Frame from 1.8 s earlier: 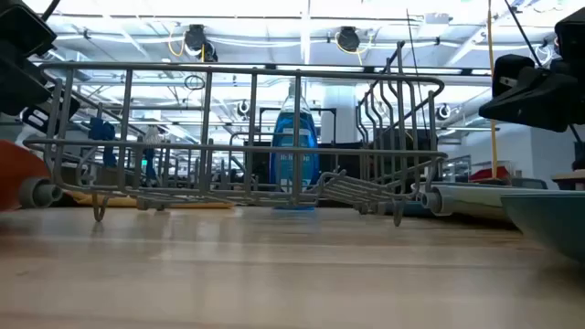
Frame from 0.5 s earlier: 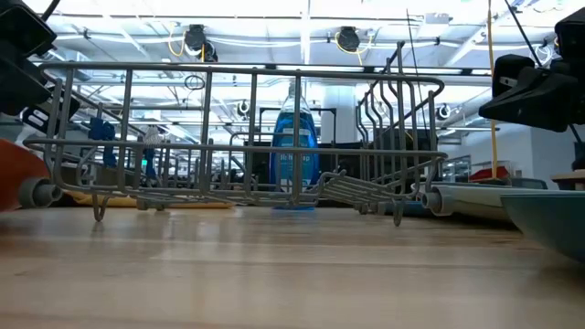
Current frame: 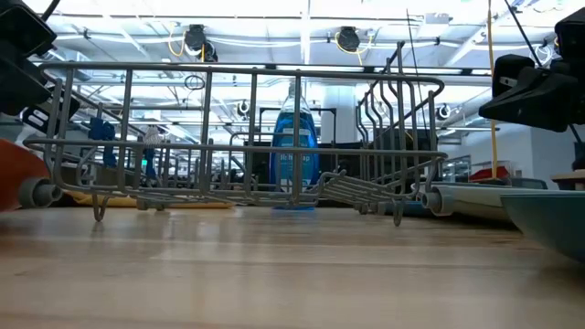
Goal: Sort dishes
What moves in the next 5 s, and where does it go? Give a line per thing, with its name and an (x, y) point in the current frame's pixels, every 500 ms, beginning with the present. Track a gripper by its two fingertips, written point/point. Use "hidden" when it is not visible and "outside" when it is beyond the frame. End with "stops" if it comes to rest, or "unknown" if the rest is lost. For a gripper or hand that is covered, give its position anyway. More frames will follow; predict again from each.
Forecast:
robot's left gripper: (41, 112)/(41, 112) (42, 112)/(42, 112) (42, 112)/(42, 112) (50, 110)/(50, 110) outside outside outside outside outside stops
robot's right gripper: (481, 112)/(481, 112) (481, 112)/(481, 112) (480, 110)/(480, 110) outside outside outside outside (514, 21)/(491, 54) (541, 156)/(525, 150) (552, 207)/(539, 186) (556, 234)/(549, 211)

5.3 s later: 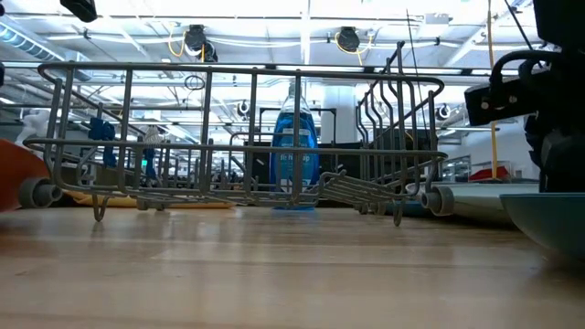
pale green plate: (514, 196) (520, 173) (525, 147) (522, 111) (507, 69) (475, 14) hidden hidden (219, 9) (183, 32) (136, 50)
grey wire dish rack: (238, 142) (234, 142) (230, 142) (229, 142) (225, 142) stops
robot's right gripper: (552, 226)/(549, 216) (561, 188)/(561, 188) (583, 92)/(583, 92) (576, 45)/(576, 45) outside outside outside outside outside outside outside

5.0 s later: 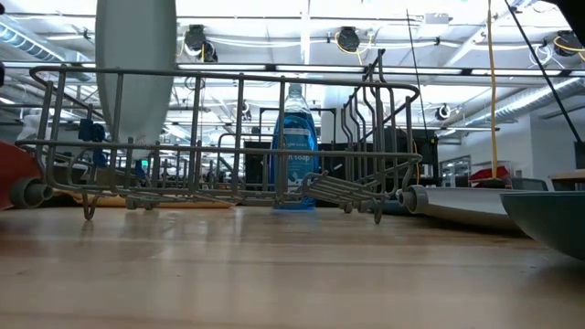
pale green plate: (136, 50) (144, 75) (132, 84) (138, 90) stops
robot's right gripper: outside outside outside outside outside outside outside (508, 26)/(516, 39) (495, 178)/(502, 168) (456, 107)/(470, 106) (511, 130)/(527, 141)

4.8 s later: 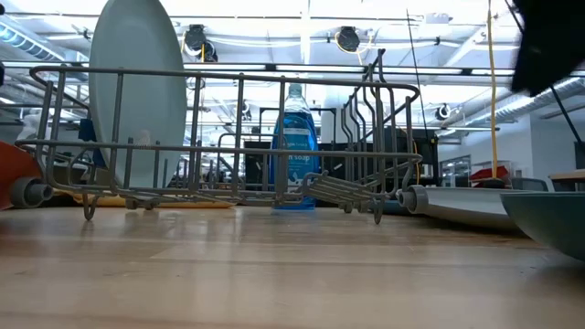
light grey plate: (502, 207) (502, 207) (502, 207) (502, 207) (502, 207) (502, 207) (502, 207) (502, 207) (505, 204) (515, 181) (510, 123)
robot's right gripper: (513, 95)/(531, 100) (492, 186)/(508, 189) (489, 226)/(502, 219) (491, 225)/(501, 216) (487, 214)/(500, 207) (499, 209)/(517, 199) (516, 220)/(531, 208) (534, 242)/(545, 229) (538, 243)/(540, 240) (538, 191)/(538, 191) (495, 73)/(495, 73)

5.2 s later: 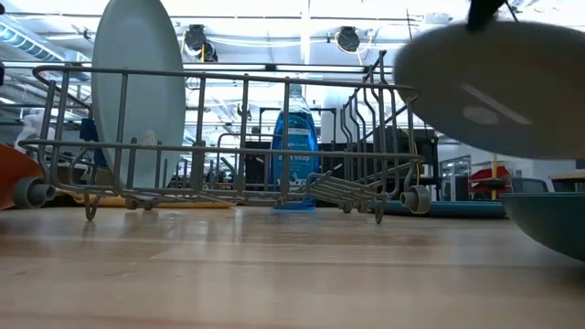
light grey plate: (505, 90) (439, 41) (366, 2) (296, 3) (214, 4) (198, 4) (187, 11) (202, 36) (192, 44) (178, 67) (168, 82)
robot's right gripper: (471, 31)/(471, 31) outside outside outside outside outside outside outside outside outside outside

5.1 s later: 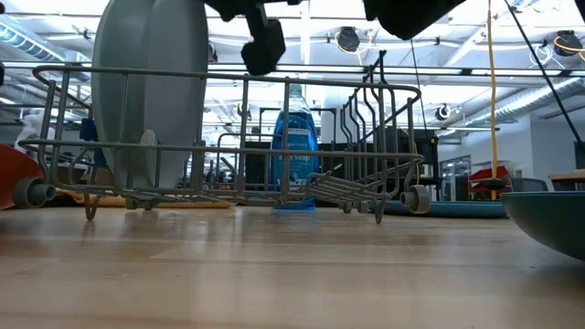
light grey plate: (166, 85) (164, 88) (159, 89) (154, 90) stops
robot's right gripper: outside (170, 3)/(170, 3) outside/(166, 11) outside/(158, 3) outside outside (418, 13)/(425, 19) (462, 135)/(460, 130) (458, 192)/(456, 186) (454, 204)/(449, 198) (468, 229)/(464, 223)

